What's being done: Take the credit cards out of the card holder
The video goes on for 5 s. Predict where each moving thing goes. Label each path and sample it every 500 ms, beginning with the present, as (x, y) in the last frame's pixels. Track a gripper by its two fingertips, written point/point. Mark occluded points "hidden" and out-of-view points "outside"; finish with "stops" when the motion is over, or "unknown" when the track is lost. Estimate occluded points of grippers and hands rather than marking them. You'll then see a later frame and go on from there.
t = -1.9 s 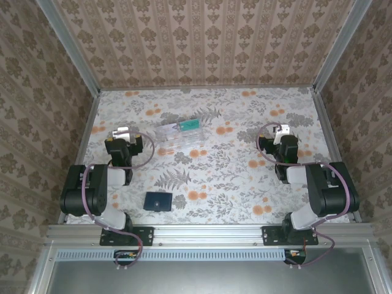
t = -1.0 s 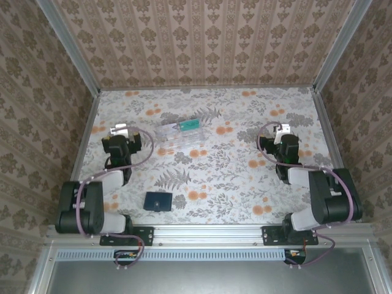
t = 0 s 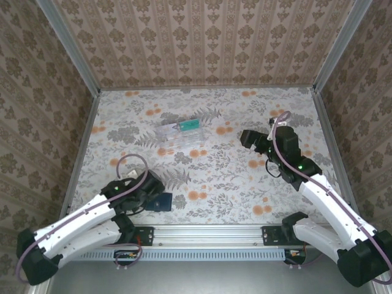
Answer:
navy blue card holder: (158, 202) (165, 200) (184, 194) (184, 194) hidden (192, 184) (192, 176) (192, 176) (191, 177) (191, 177) (196, 177)
robot's left gripper: (140, 199)/(157, 186) (151, 202)/(166, 190) (172, 183)/(189, 172) (143, 172)/(159, 157) (135, 178)/(151, 163) (137, 179)/(153, 165) (154, 177)/(173, 170) (150, 173)/(169, 166) (144, 173)/(162, 165) stops
robot's right gripper: (245, 133)/(265, 137) (245, 137)/(266, 141) (232, 147)/(254, 148) (195, 196)/(213, 184) (176, 205)/(193, 190) (202, 193)/(220, 180) (205, 170)/(224, 161) (200, 166)/(215, 160) (192, 175)/(202, 173) (189, 177)/(198, 176) (192, 179)/(197, 177)

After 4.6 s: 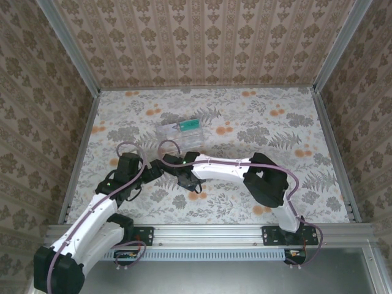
navy blue card holder: (191, 177) (197, 177) (204, 177) (210, 177) (210, 177) (211, 177) (204, 177) (202, 178) (205, 178) (202, 177) (196, 178)
robot's left gripper: (141, 175)/(160, 166) (142, 175)/(160, 166) (149, 177)/(166, 169) (162, 177)/(179, 171) (161, 176)/(178, 169) (163, 176)/(180, 170) (187, 174)/(187, 174) (198, 176)/(198, 176) (200, 175)/(200, 175) (182, 172)/(193, 166) (160, 169)/(172, 162)
robot's right gripper: (189, 179)/(198, 177) (194, 177)/(196, 177) (205, 176)/(205, 176) (210, 176)/(216, 173) (209, 174)/(215, 171) (215, 174)/(216, 174) (208, 174)/(208, 174) (205, 176)/(206, 176) (212, 174)/(212, 174) (212, 171)/(213, 171) (200, 162)/(200, 162)

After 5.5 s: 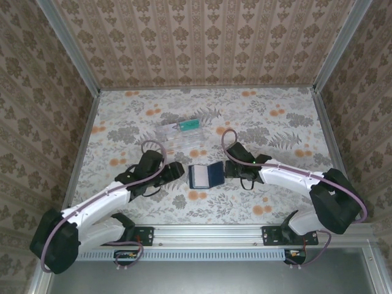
navy blue card holder: (206, 175) (209, 175) (208, 176) (207, 177) (208, 178) (209, 179) (212, 179) (214, 178) stops
teal credit card with black stripe: hidden hidden hidden hidden hidden (203, 178) (206, 178) (208, 178) (212, 177) (222, 176) (224, 178)
robot's left gripper: (169, 175)/(181, 169) (185, 171)/(195, 168) (202, 171)/(205, 170) (200, 169)/(205, 168) (196, 173)/(203, 171) (200, 173)/(211, 170) (208, 172)/(218, 171) (211, 174)/(219, 173) (214, 173)/(221, 172) (218, 173)/(226, 173) (212, 169)/(219, 168)
robot's right gripper: (231, 169)/(231, 169) (231, 171)/(241, 170) (221, 165)/(234, 164) (224, 168)/(227, 168) (225, 171)/(227, 171) (225, 171)/(227, 171) (226, 172)/(229, 172) (232, 167)/(237, 167) (229, 171)/(235, 172) (233, 173)/(239, 174) (234, 167)/(239, 168)

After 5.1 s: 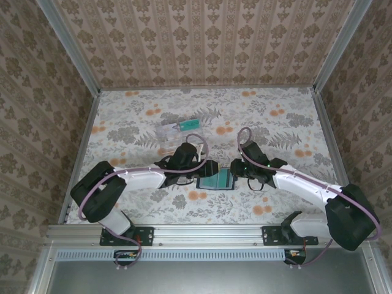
robot's left gripper: (213, 169)/(218, 168) (214, 176)/(217, 175) (215, 176)/(219, 175) (217, 176)/(221, 176) (215, 178)/(220, 178) (217, 179)/(220, 179) (216, 179)/(216, 178) (209, 177)/(209, 177) (208, 177)/(208, 177) (208, 177)/(208, 177) (211, 175)/(212, 175)
robot's right gripper: (233, 167)/(237, 168) (233, 175)/(235, 175) (233, 176)/(233, 176) (233, 176)/(233, 176) (232, 175)/(233, 175) (232, 175)/(233, 175) (232, 175)/(232, 175) (228, 169)/(231, 169) (224, 178)/(228, 178) (232, 177)/(234, 177) (231, 178)/(232, 178)

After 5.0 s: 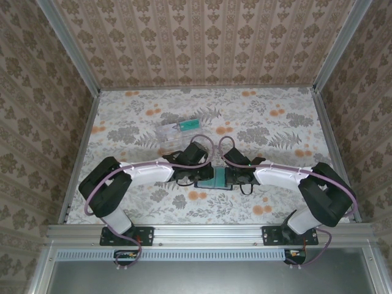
robot's left gripper: (211, 175)/(212, 175) (215, 177)/(216, 177) (211, 174)/(212, 174) (203, 177)/(204, 177) (204, 176)/(205, 176) (205, 176)/(206, 175) (210, 176)/(213, 176) (213, 177)/(213, 177) (210, 176)/(210, 176) stops
robot's right gripper: (231, 178)/(232, 178) (231, 178)/(232, 178) (230, 177)/(231, 177) (229, 177)/(230, 177) (228, 179)/(229, 179) (227, 177)/(228, 177) (227, 177)/(228, 177) (227, 177)/(228, 177) (227, 176)/(228, 176) (226, 176)/(227, 175) (221, 176)/(222, 176)

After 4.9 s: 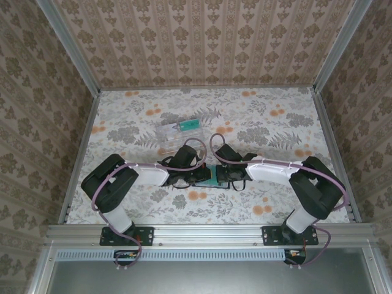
teal credit card with black stripe: (215, 175) (214, 175) (213, 175) (213, 175) (208, 174) (201, 172) (190, 165) (182, 144) (187, 128) (191, 125) (190, 126)
robot's left gripper: (211, 176)/(211, 176) (209, 175)/(210, 175) (208, 175)/(209, 175) (208, 175)/(208, 175) (203, 174)/(204, 174) (198, 173)/(198, 173) (187, 167)/(187, 167) (175, 147)/(175, 147) (185, 125)/(185, 125) (186, 128)/(186, 129) (188, 122)/(188, 122)
robot's right gripper: (221, 175)/(222, 175) (222, 175)/(223, 175) (222, 175)/(223, 175) (222, 175)/(223, 175) (222, 175)/(223, 175) (222, 175)/(223, 175) (223, 173)/(224, 173) (217, 156)/(234, 153) (228, 158)/(248, 154) stops

